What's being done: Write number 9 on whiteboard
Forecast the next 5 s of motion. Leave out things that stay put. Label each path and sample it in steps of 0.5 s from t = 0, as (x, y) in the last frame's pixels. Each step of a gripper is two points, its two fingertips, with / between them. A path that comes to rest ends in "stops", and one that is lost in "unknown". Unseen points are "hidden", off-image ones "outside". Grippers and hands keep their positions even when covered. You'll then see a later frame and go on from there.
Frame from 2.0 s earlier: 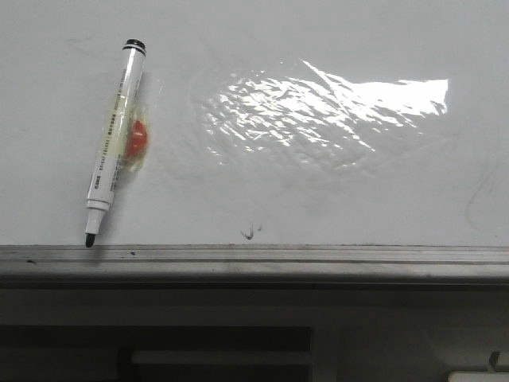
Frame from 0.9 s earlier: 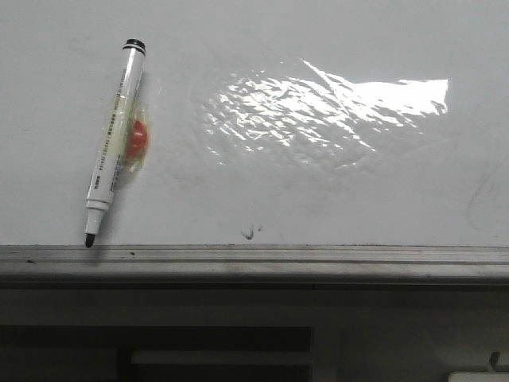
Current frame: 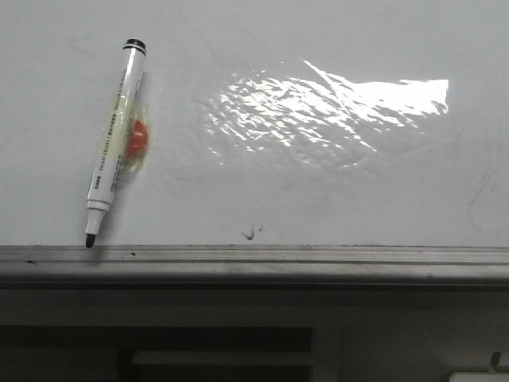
white marker with red magnet: (118, 139) (118, 139) (118, 139) (118, 139) (118, 139) (118, 139) (118, 139) (128, 141) (157, 131) (195, 99) (197, 103)
left gripper: outside outside outside outside outside outside (128, 190)/(92, 180) (135, 199)/(103, 189) (143, 202)/(118, 183) (163, 191)/(135, 150) (169, 196)/(142, 153)
right gripper: outside outside outside outside outside outside outside outside outside (313, 49)/(367, 44) (199, 88)/(272, 76)

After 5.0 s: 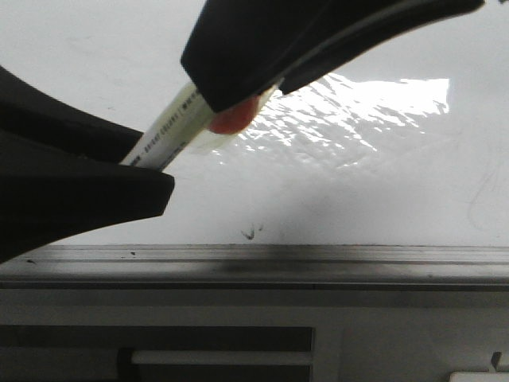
white marker with red magnet: (197, 103) (204, 100) (283, 29) (283, 0) (292, 36) (307, 107) (255, 89) (232, 106) (217, 118) (156, 130) (138, 135)
left gripper: (169, 196)/(142, 153) (171, 207)/(148, 151) (87, 85)/(62, 59) (53, 38)/(28, 23) (56, 43)/(30, 27) (70, 68)/(39, 43) (183, 176)/(147, 133) (230, 187)/(188, 148) (219, 184)/(182, 156) (173, 178)/(137, 165) (161, 174)/(118, 167)
right gripper: (199, 88)/(272, 76) (212, 77)/(258, 76) outside outside (295, 17)/(323, 21) (305, 94)/(335, 92) (254, 59)/(296, 66) (226, 70)/(281, 80) (210, 81)/(293, 97) (200, 82)/(301, 104) (200, 89)/(309, 112)

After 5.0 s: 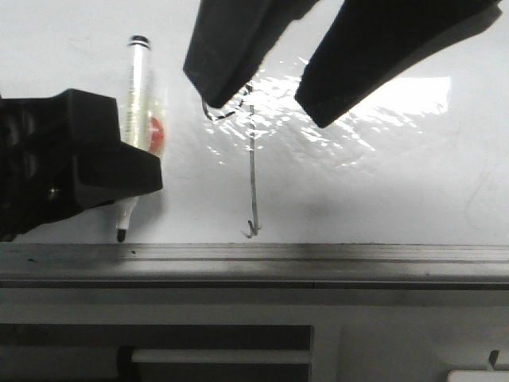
left gripper: (161, 174)/(118, 167) (123, 122)/(80, 146) outside outside outside outside outside outside outside outside outside

